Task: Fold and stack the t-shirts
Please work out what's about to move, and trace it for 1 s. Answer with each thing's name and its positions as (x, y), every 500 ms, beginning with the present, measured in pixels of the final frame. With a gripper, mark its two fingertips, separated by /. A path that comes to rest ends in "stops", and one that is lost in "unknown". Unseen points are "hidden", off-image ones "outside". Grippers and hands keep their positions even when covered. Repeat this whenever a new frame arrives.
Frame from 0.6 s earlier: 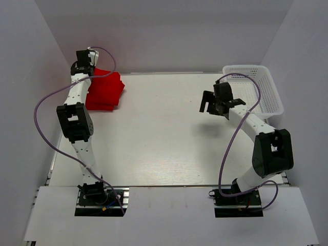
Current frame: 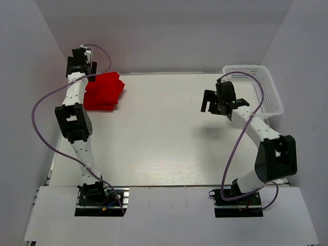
robot's left gripper: (72, 76)/(88, 79) (106, 91)/(122, 90) (138, 117)/(155, 118)
robot's right gripper: (203, 108)/(218, 111) (207, 119)/(223, 121) (207, 128)/(223, 131)

